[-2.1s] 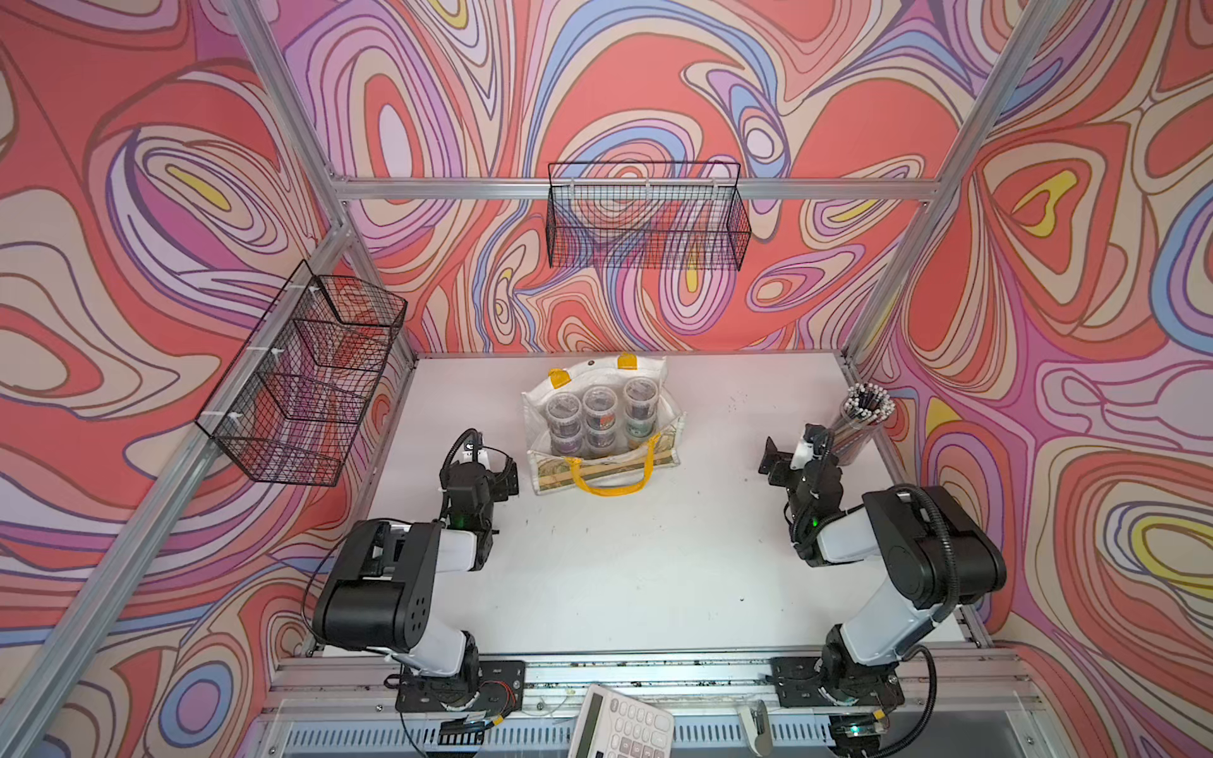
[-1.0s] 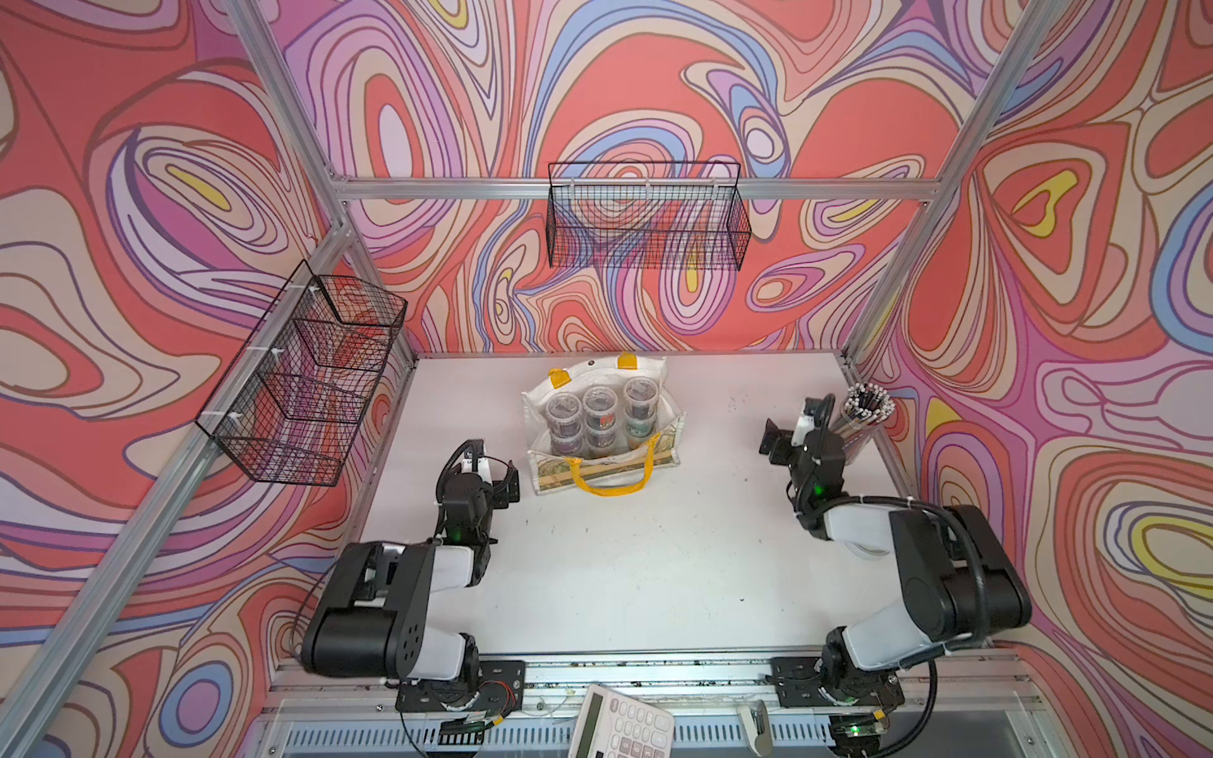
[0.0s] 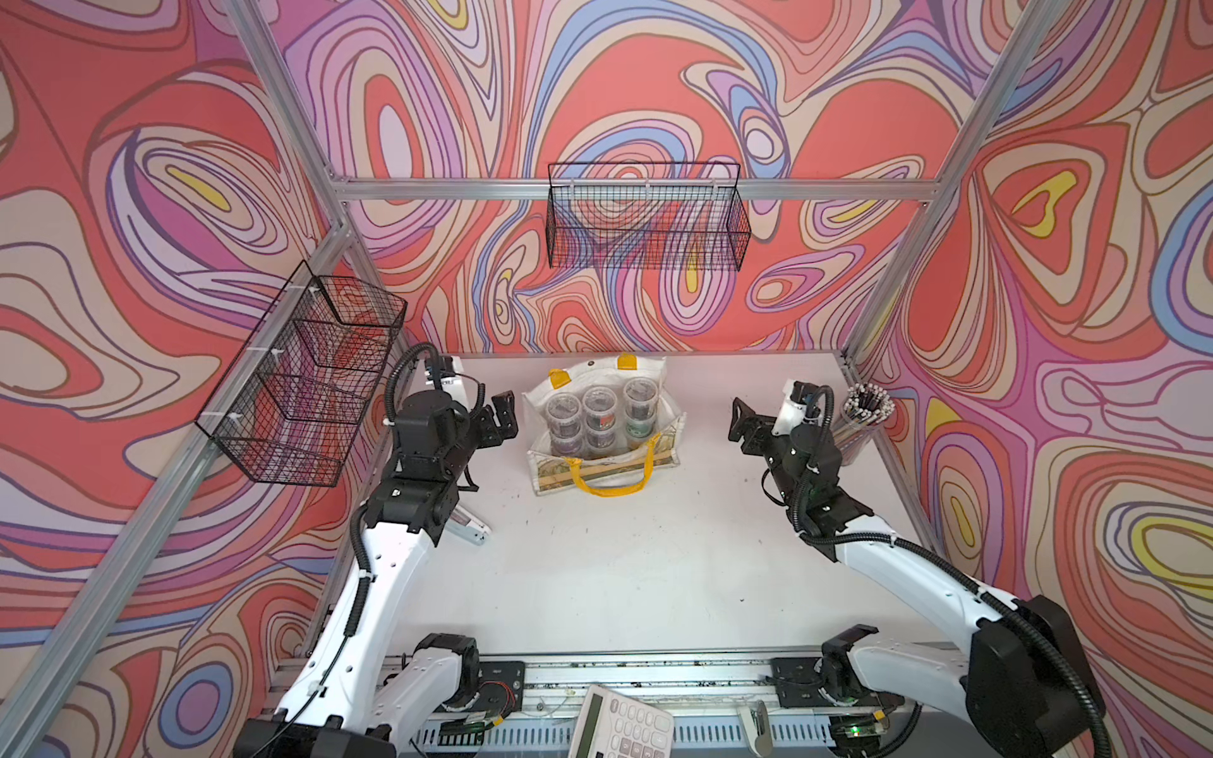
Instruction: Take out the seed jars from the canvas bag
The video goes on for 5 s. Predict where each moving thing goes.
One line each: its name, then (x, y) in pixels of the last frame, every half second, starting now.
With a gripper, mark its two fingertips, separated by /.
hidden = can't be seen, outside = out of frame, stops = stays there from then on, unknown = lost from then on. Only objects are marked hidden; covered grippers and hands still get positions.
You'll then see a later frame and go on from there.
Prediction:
left gripper: (508, 392)/(514, 434) (533, 384)/(529, 422) (542, 389)/(534, 426) (548, 394)/(536, 430) (556, 392)/(545, 426) (564, 382)/(554, 410) (558, 381)/(552, 402) stops
right gripper: (735, 398)/(730, 438) (729, 400)/(720, 439) (721, 394)/(722, 435) (755, 381)/(762, 419) (746, 388)/(751, 425) (708, 380)/(712, 418) (647, 389)/(649, 422) (615, 390)/(614, 420) (624, 380)/(622, 410) stops

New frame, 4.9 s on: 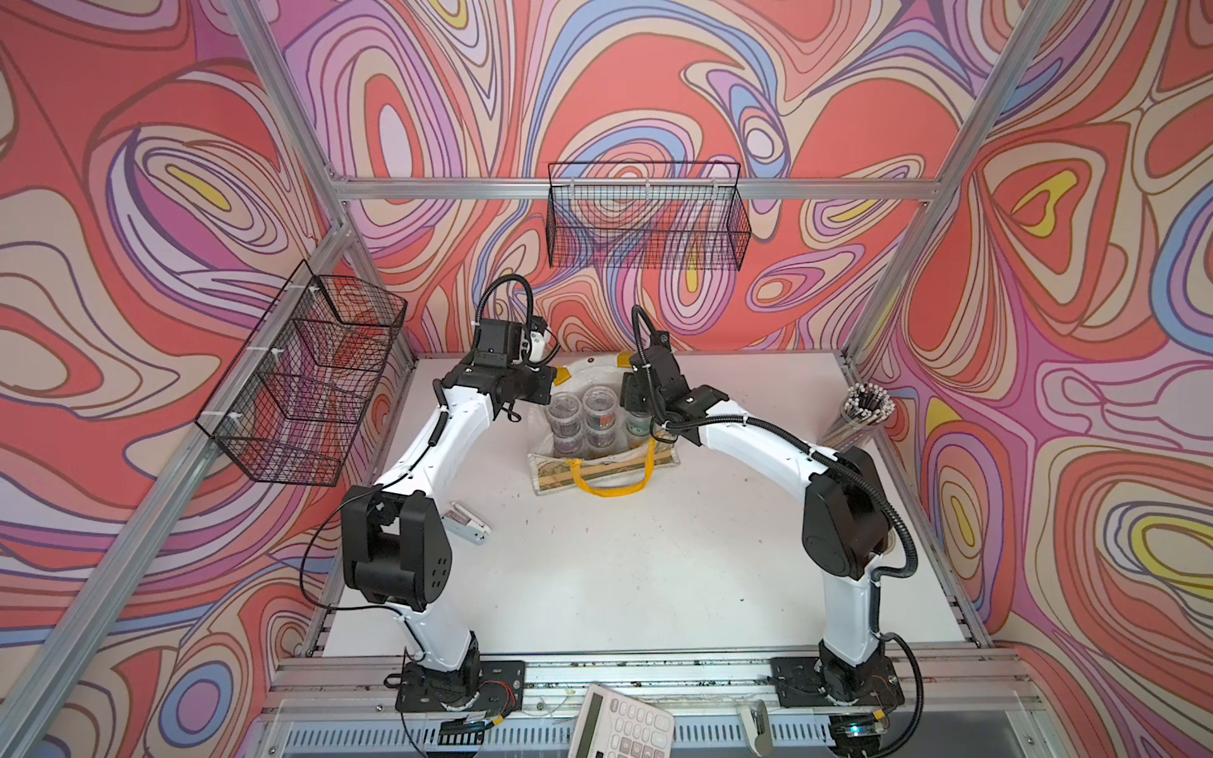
clear seed jar: hidden hidden (667, 352) (714, 429) (715, 487) (707, 492) stops
right gripper: (625, 379)/(622, 407) (622, 379)/(620, 407) (646, 342)/(648, 376) (695, 416)/(699, 451) (698, 474)/(701, 505) (691, 480)/(693, 511) (684, 483)/(682, 513) (651, 446)/(651, 478) (618, 410)/(621, 442) (587, 400)/(591, 432) (583, 396)/(587, 428)

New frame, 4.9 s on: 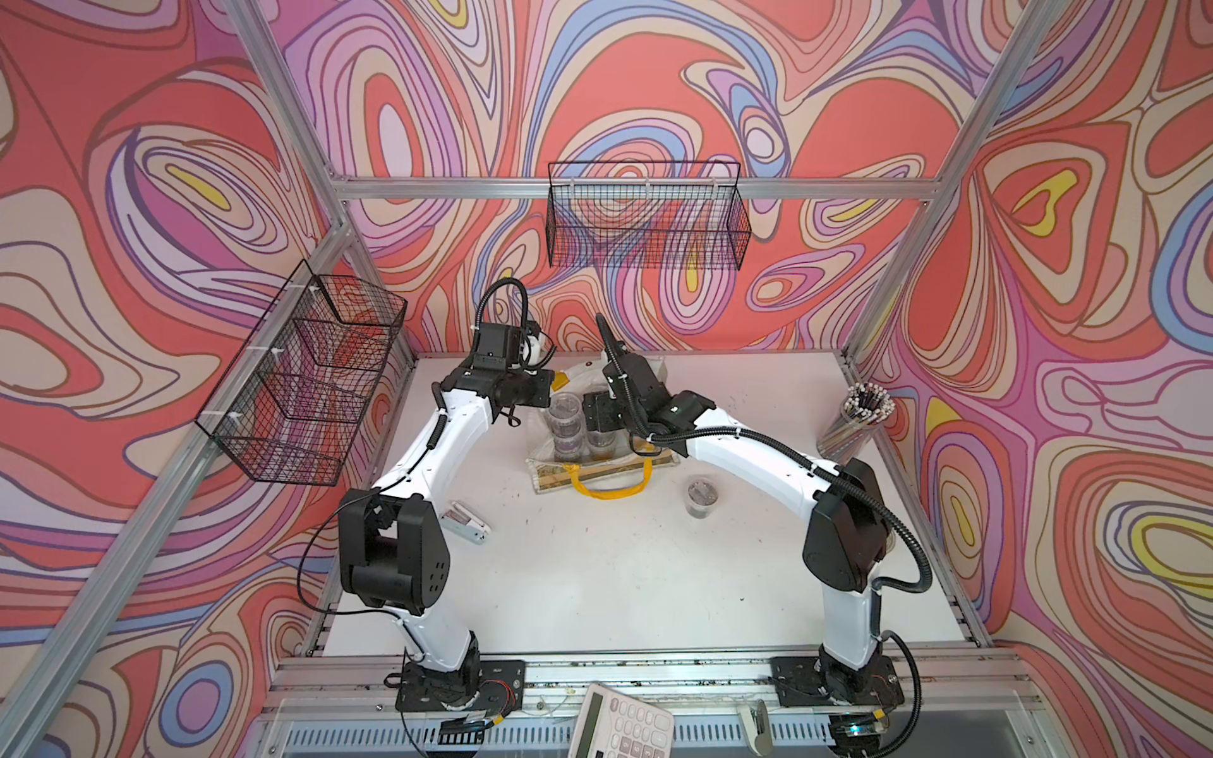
clear seed jar: (601, 406) (601, 406) (601, 406) (602, 402) (629, 394) (684, 407) (728, 463) (758, 487) (756, 498) (751, 505) (749, 506)
right gripper: (584, 396)/(588, 428) (580, 396)/(584, 426) (582, 396)/(586, 426) (583, 392)/(587, 423) (607, 388)/(613, 421) (658, 406)/(668, 442) (703, 458)/(709, 494) (733, 479)/(736, 513) (735, 492)/(735, 523) (732, 498)/(732, 529) (734, 481)/(733, 512)

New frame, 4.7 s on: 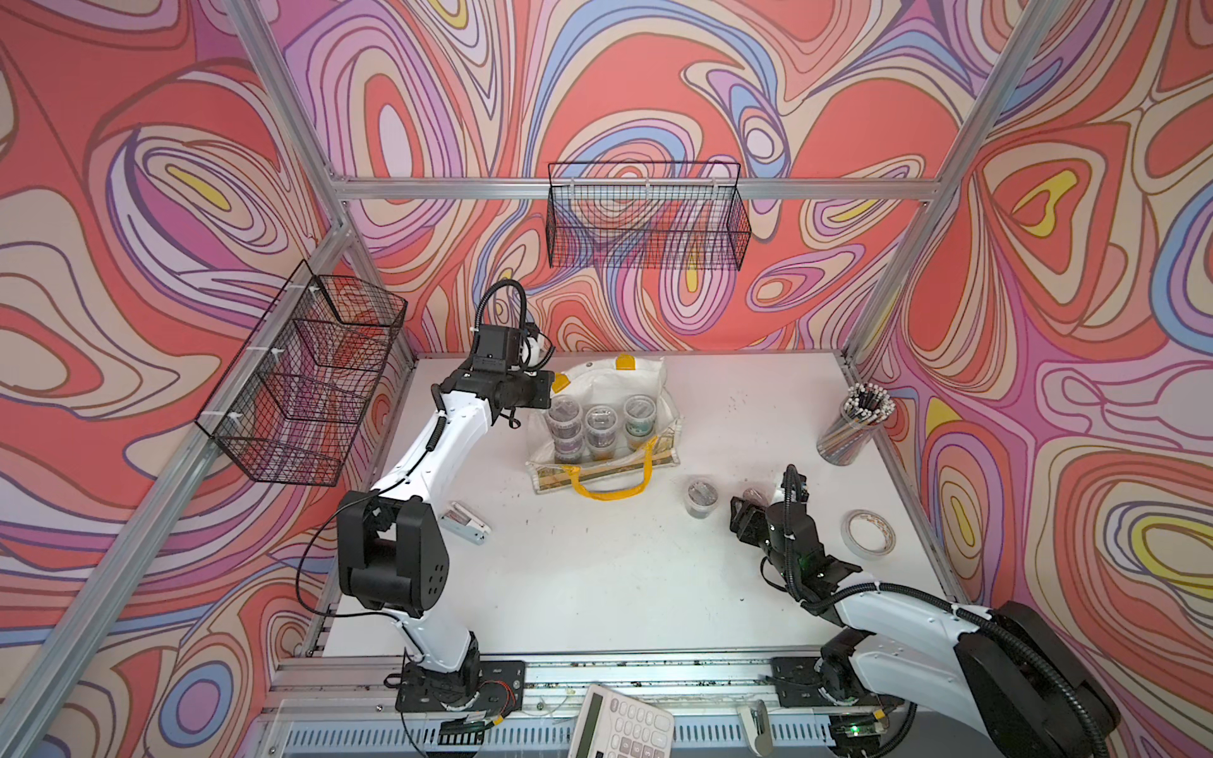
clear seed jar: (563, 415) (563, 415) (563, 415) (563, 415) (563, 415) (563, 415) (563, 415) (566, 411) (569, 407) (612, 407) (668, 429)
right gripper: (732, 498)/(732, 529) (735, 469)/(734, 501) (711, 444)/(711, 478) (647, 426)/(651, 460) (582, 407)/(591, 442) (557, 415)/(564, 447) (550, 411)/(557, 442) (553, 409)/(560, 439) (556, 406)/(564, 437) (595, 409)/(604, 444) (648, 432)/(658, 471)

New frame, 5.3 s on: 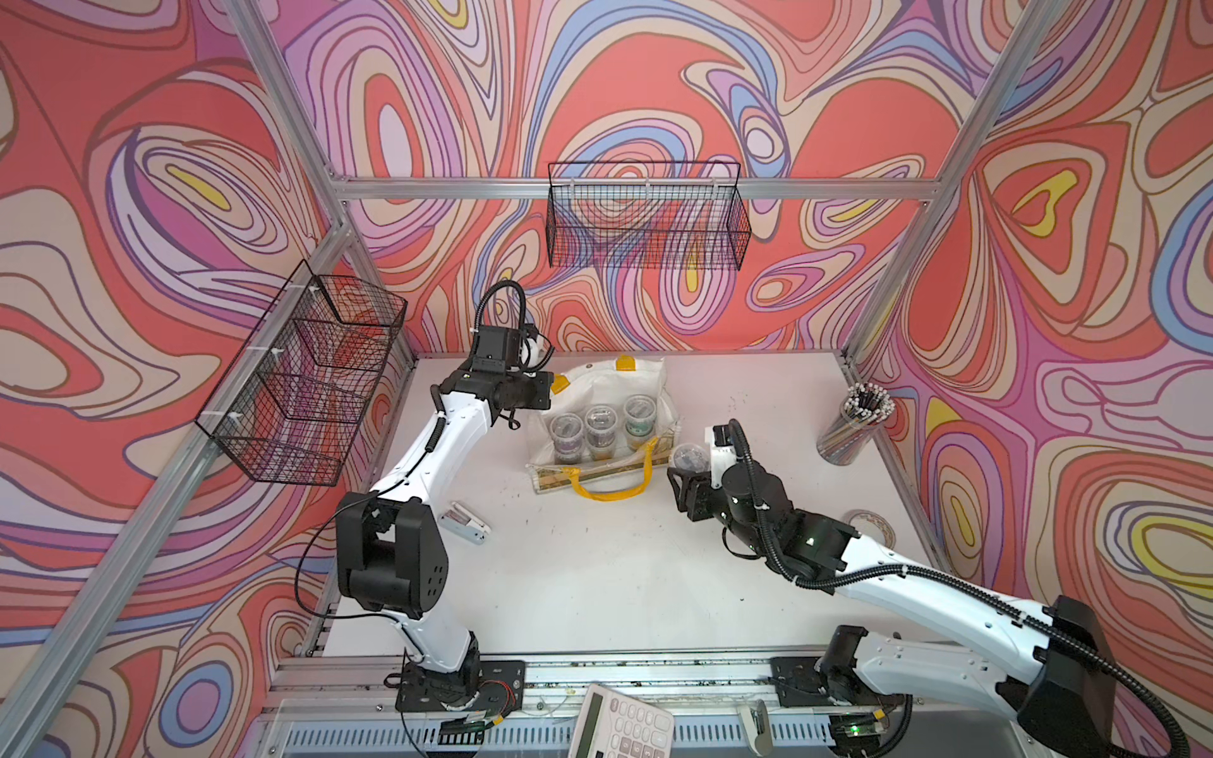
clear seed jar: (690, 468) (665, 500) (656, 508) stops
left gripper: (553, 383)/(550, 400) (553, 383)/(550, 400) (553, 383)/(550, 400) (553, 383)/(550, 400) (565, 384)/(560, 408) (577, 368)/(564, 396) (570, 370)/(558, 395) (565, 372)/(554, 396) (559, 377)/(551, 400) stops
right gripper: (669, 470)/(679, 508) (648, 504)/(660, 540) (641, 512)/(651, 546) (635, 515)/(645, 548) (633, 506)/(643, 543) (633, 460)/(647, 502) (630, 435)/(644, 476) (604, 413)/(615, 450) (591, 402)/(598, 435) (602, 400)/(605, 432) (606, 397)/(606, 428)

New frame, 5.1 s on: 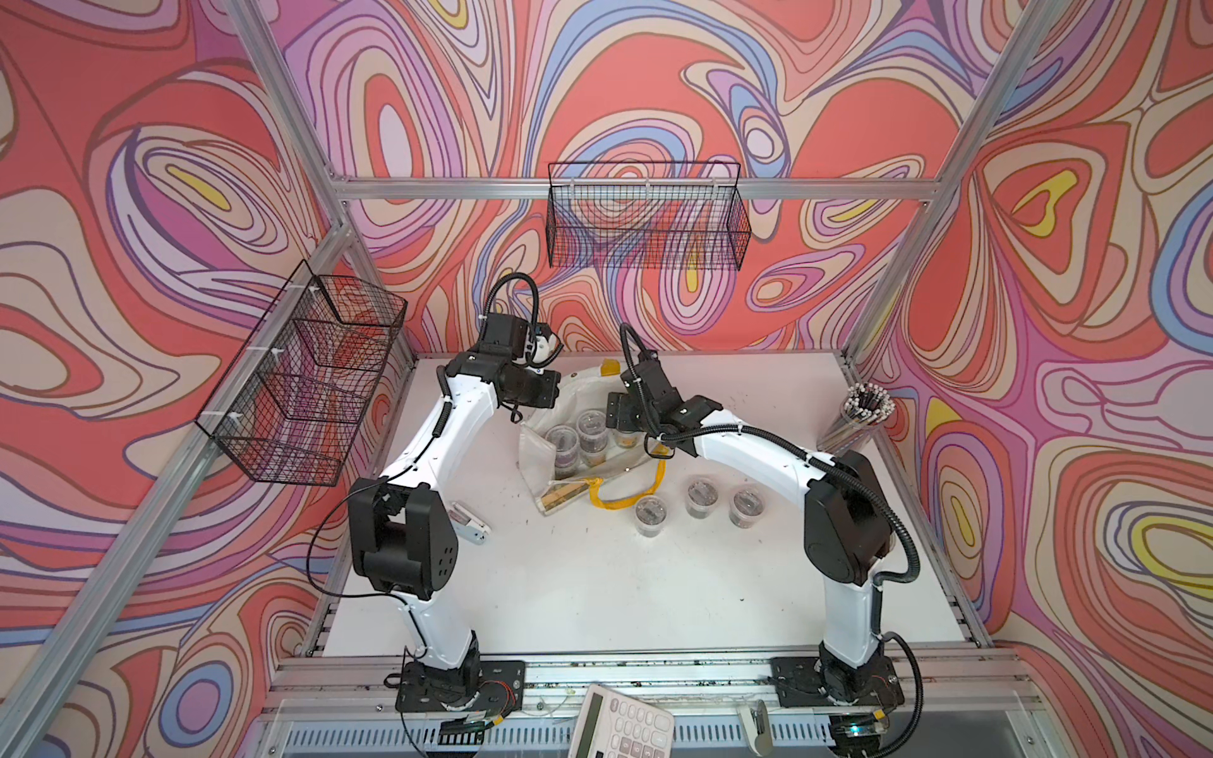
clear seed jar: hidden hidden hidden hidden hidden hidden (669, 410) (726, 474) hidden hidden hidden
right gripper: (608, 396)/(606, 426) (610, 394)/(606, 424) (608, 394)/(604, 422) (607, 394)/(603, 421) (608, 390)/(605, 419) (615, 378)/(614, 409) (650, 394)/(654, 428) (708, 462)/(711, 494) (720, 506)/(721, 537) (725, 528)/(724, 558) (724, 531)/(722, 559)

